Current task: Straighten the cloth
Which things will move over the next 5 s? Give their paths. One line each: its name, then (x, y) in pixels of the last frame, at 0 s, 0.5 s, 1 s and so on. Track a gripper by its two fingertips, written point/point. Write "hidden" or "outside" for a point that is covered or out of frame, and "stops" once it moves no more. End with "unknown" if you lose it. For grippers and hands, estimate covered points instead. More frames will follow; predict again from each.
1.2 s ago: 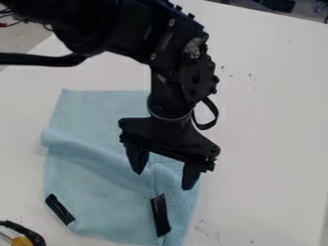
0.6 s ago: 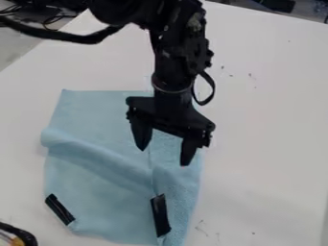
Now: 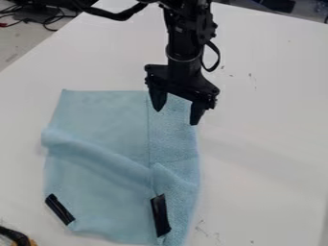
black robot gripper: (158, 111)/(193, 124) (158, 103)/(190, 117) (155, 96)/(185, 109) (150, 94)/(179, 106) (148, 97)/(176, 108) (151, 99)/(173, 108) (158, 103)/(167, 106) (155, 103)/(167, 107) (147, 100)/(171, 110) (150, 101)/(170, 109) (156, 103)/(166, 108)

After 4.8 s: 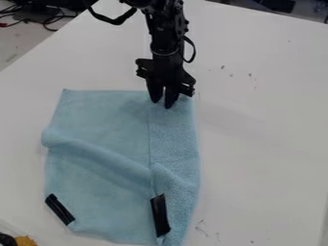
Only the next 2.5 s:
light blue cloth: (123, 164) (123, 164) (122, 162) (132, 156) (140, 153) (143, 152)
black robot gripper: (155, 102)/(168, 108) (158, 105)/(165, 107) (157, 88)/(161, 89) (200, 67)/(205, 70) (234, 88)/(238, 91) (244, 98)/(254, 105)

